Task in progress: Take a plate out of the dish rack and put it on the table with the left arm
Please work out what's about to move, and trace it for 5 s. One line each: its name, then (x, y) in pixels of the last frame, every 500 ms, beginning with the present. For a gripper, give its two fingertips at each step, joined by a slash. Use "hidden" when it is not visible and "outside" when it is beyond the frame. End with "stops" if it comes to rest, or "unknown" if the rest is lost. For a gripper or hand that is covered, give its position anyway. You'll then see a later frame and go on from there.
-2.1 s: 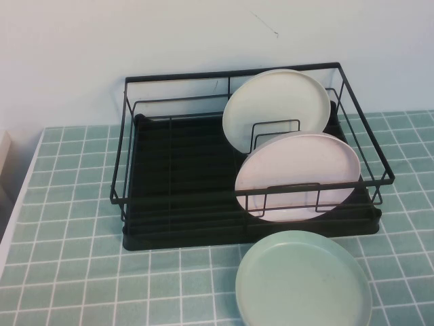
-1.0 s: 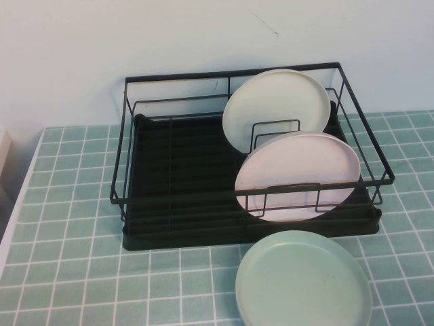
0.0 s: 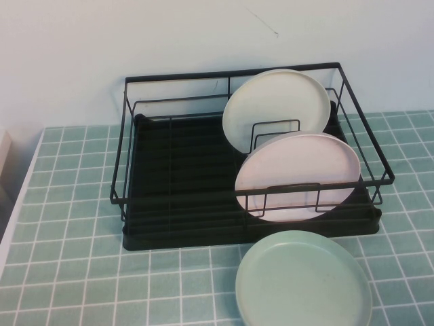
pink plate: (298, 177) (298, 177) (298, 177) (298, 177) (298, 177) (298, 177) (298, 177) (298, 177) (298, 177) (302, 115) (305, 53)
robot's left gripper: outside outside outside outside outside outside (154, 122)/(154, 122) (240, 134)/(249, 153) (265, 144)/(273, 178) (275, 158)/(277, 166) (285, 102)/(287, 110)

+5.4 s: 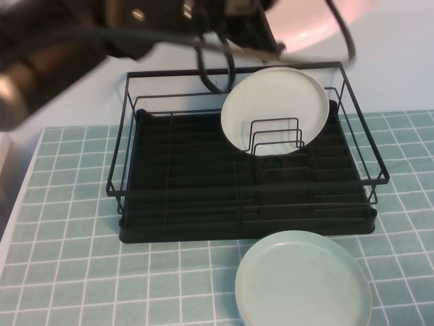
pink plate: (309, 3) (231, 81) (267, 160) (286, 206) (295, 243) (302, 275) (302, 284) stops
robot's left gripper: outside (173, 81)/(182, 83) (217, 154)/(224, 155) (235, 255)/(241, 253) (235, 259)/(241, 257) (272, 302)/(278, 299) (265, 312)/(287, 308) (247, 297)/(272, 301) (198, 254)/(205, 258) (151, 183)/(151, 183) (99, 151)/(99, 151)

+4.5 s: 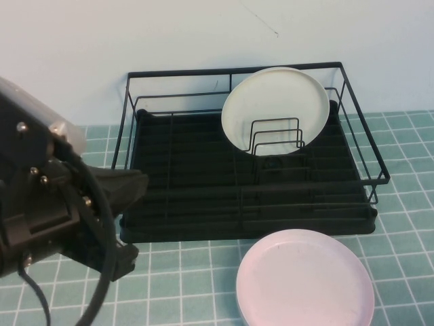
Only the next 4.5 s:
robot's left gripper: (151, 183)/(151, 183) (99, 151)/(99, 151) outside outside outside outside outside outside outside outside

